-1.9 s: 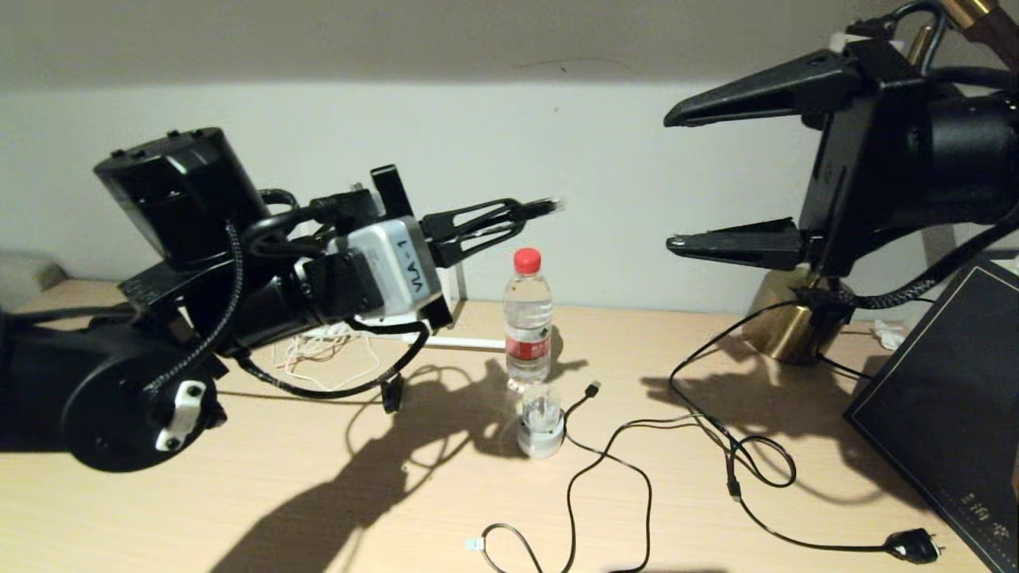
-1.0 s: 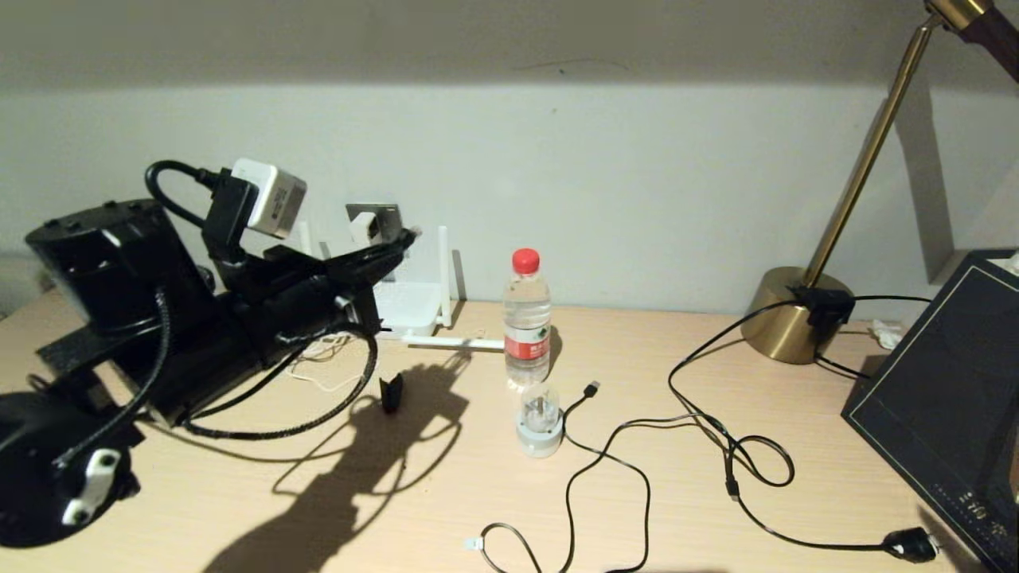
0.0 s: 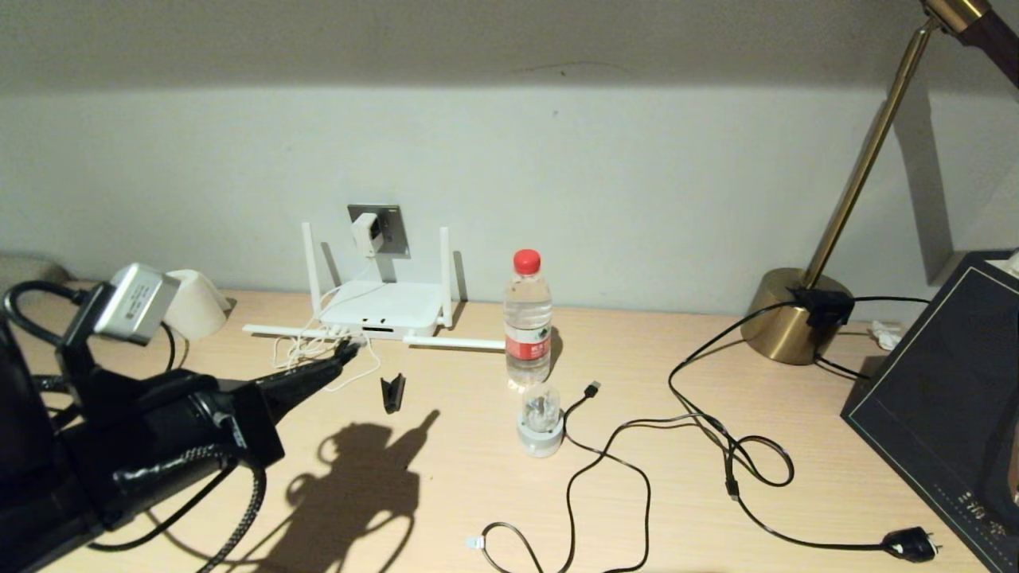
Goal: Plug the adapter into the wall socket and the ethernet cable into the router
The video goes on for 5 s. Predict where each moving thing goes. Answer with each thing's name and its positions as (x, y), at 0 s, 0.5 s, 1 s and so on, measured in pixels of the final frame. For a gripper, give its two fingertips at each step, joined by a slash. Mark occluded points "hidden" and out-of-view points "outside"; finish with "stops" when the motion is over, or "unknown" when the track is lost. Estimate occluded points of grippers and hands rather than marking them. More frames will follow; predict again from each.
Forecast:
black ethernet cable: (167, 399) (163, 419) (154, 417) (147, 414) (152, 414) (154, 415) (148, 416) (145, 417) (145, 417) (152, 414) (160, 412)
robot's left gripper: (329, 363)/(332, 363) (322, 412)/(325, 413) (294, 398)/(297, 398) (285, 389)/(288, 389) (319, 383)/(322, 383) (333, 396)/(336, 396) (340, 390)/(343, 391) (332, 396)/(335, 397) (335, 399)/(338, 399) (342, 389)/(345, 389) (347, 391)/(350, 391)

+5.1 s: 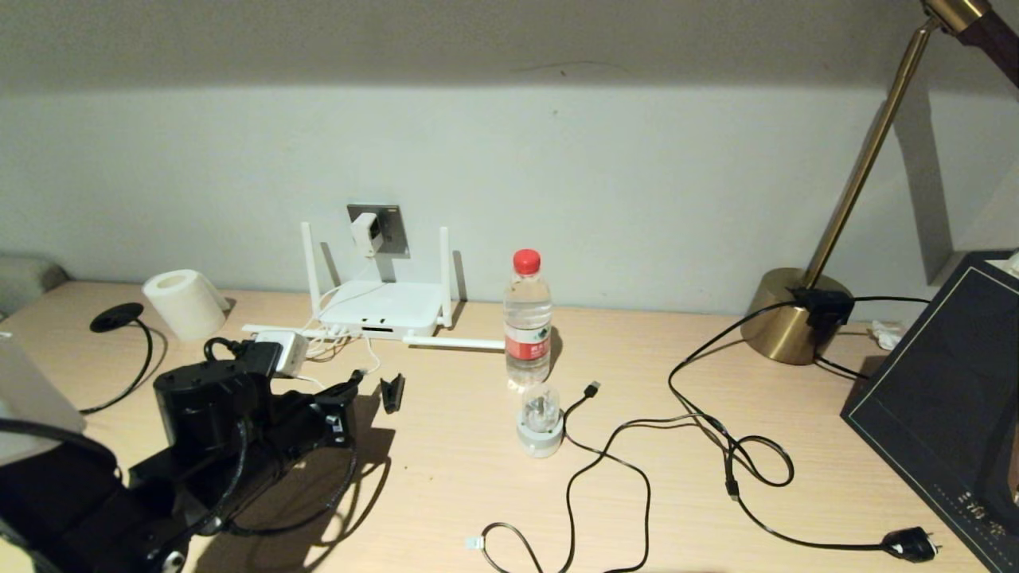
black ethernet cable: (161, 412) (173, 407) (181, 402) stops
robot's left gripper: (351, 388)/(354, 388) (349, 370)/(351, 370) (358, 358)/(360, 358) (357, 356)/(359, 356) (357, 353)/(360, 354) (351, 355)/(353, 355) (351, 358)/(353, 358) (351, 353)/(354, 353) (352, 346)/(354, 347) stops

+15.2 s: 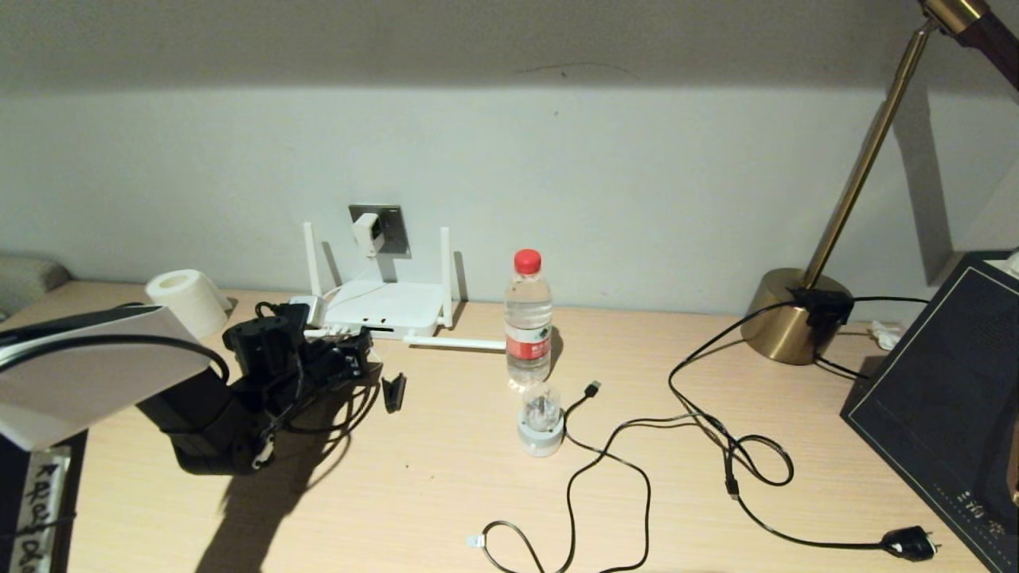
robot's left gripper: (365, 339)/(368, 339) (366, 339)/(368, 339) (351, 340)/(384, 341) (335, 345)/(383, 346) (337, 348)/(384, 352) (327, 307)/(328, 308) (150, 291)/(153, 292) outside outside outside outside

